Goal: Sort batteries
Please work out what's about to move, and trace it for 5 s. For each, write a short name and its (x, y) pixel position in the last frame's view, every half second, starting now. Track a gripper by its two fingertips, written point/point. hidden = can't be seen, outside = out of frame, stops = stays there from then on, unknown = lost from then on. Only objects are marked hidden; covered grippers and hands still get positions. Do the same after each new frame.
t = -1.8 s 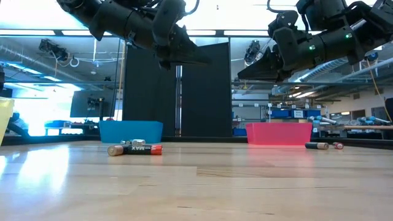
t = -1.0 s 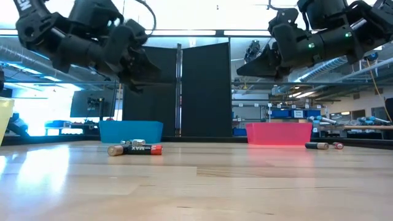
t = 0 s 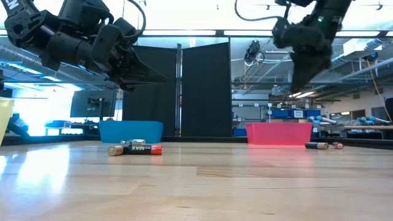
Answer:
robot's left gripper: (165, 80)/(165, 79) (168, 79)/(168, 79) (166, 84)/(166, 84) (165, 88)/(165, 88) (165, 89)/(165, 88) (165, 89)/(165, 88) (165, 89)/(165, 88) (165, 89)/(165, 89) (164, 90)/(164, 90) (164, 90)/(164, 90) (172, 60)/(173, 60)
robot's right gripper: (294, 93)/(295, 93) (330, 88)/(331, 92) outside outside outside outside outside outside outside outside (273, 100)/(274, 102)

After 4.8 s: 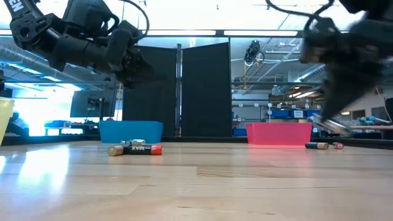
silver battery: (333, 126) (293, 112) (253, 99) (245, 96) stops
silver battery: (127, 143) (127, 143) (127, 143) (127, 143) (127, 143) (126, 143) (126, 143) (126, 143) (119, 143) (107, 143) (95, 143)
robot's left gripper: (169, 77)/(169, 76) (167, 58)/(167, 58) (130, 98)/(131, 97) (108, 110)/(114, 110) (105, 118)/(113, 118) (106, 122)/(114, 121) (106, 118)/(114, 118) (102, 125)/(110, 126) (107, 124)/(107, 124) (113, 113)/(114, 113) (107, 116)/(107, 117)
robot's right gripper: (321, 122)/(320, 124) (248, 93)/(250, 95) (240, 92)/(241, 94) stops

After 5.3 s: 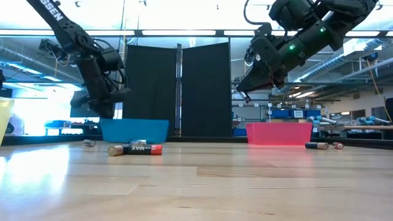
silver battery: (243, 95) (241, 93) (239, 91) (208, 79) (172, 84) (156, 104) (156, 117) (157, 118) (158, 119) (162, 119) hidden
blue plastic bin: (134, 131) (138, 131) (141, 132) (142, 132) (142, 132) (142, 132) (142, 132) (142, 132) (144, 132) (148, 132) (148, 132)
silver battery: (90, 143) (90, 143) (91, 143) (97, 143) (103, 143) (111, 143) (121, 142) (128, 142) stops
robot's left gripper: (111, 122)/(111, 122) (118, 121)/(120, 120) (118, 116)/(124, 115) (131, 78)/(135, 77) (134, 63)/(136, 62) (133, 58)/(135, 57) (133, 61)/(135, 60) stops
robot's right gripper: (238, 90)/(239, 91) (236, 89)/(238, 90) (235, 89)/(237, 90) (210, 69)/(211, 71) (164, 76)/(166, 77) (148, 99)/(150, 100) (153, 114)/(155, 114) (154, 115)/(156, 115) (158, 118)/(160, 118) (156, 114)/(159, 115) (154, 122)/(157, 123)

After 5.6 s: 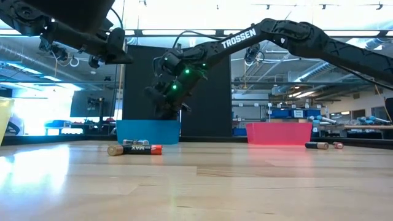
black and copper battery: (317, 145) (317, 145) (317, 145) (317, 145) (317, 145) (317, 145) (317, 145) (316, 146) (309, 146) (252, 131) (214, 63)
robot's left gripper: (133, 61)/(134, 61) (134, 60)/(135, 60) (138, 57)/(138, 57) (139, 56)/(139, 56) (152, 77)/(152, 77) (164, 103)/(164, 102) (168, 100)/(168, 100) (168, 100)/(168, 100) (168, 100)/(168, 100) (175, 83)/(175, 83) (180, 56)/(179, 54)
robot's right gripper: (153, 120)/(157, 122) (148, 113)/(152, 114) (154, 88)/(155, 88) (159, 87)/(159, 87) (209, 85)/(209, 85) (268, 103)/(268, 103) (304, 131)/(307, 131) (310, 145)/(315, 144) (307, 154)/(311, 153) (248, 131)/(250, 132) (210, 57)/(211, 60)

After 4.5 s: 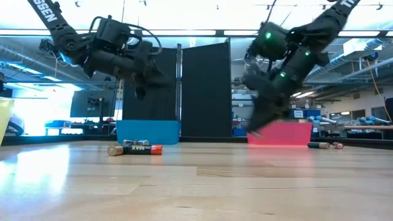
black and copper battery: (252, 131) (214, 63) (207, 34) (208, 22) (210, 22) (207, 24) (152, 37) (90, 48) hidden hidden hidden
robot's left gripper: (175, 83)/(175, 83) (180, 56)/(179, 54) (195, 45)/(193, 34) (212, 28)/(209, 17) (216, 25)/(215, 21) (214, 38)/(213, 34) (164, 42)/(162, 39) (11, 49)/(3, 43) outside outside outside
robot's right gripper: (248, 131)/(250, 132) (210, 57)/(211, 60) (205, 26)/(205, 30) (206, 15)/(206, 19) (206, 14)/(206, 18) (208, 6)/(210, 19) (213, 16)/(215, 26) (214, 43)/(216, 51) (214, 45)/(217, 52) (214, 45)/(217, 52) (215, 48)/(217, 56)

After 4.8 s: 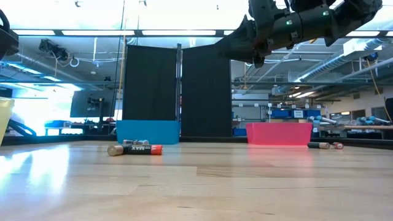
robot's left gripper: outside outside (37, 62)/(37, 62) (136, 85)/(136, 85) (172, 57)/(172, 57) (177, 57)/(176, 57) (175, 62)/(175, 62) (176, 63)/(176, 63) (176, 63)/(176, 63) (178, 65)/(177, 64) (182, 60)/(182, 60)
robot's right gripper: (215, 48)/(217, 55) (215, 49)/(217, 56) (221, 60)/(222, 60) (265, 85)/(265, 85) outside outside outside outside outside outside (358, 131)/(357, 131)

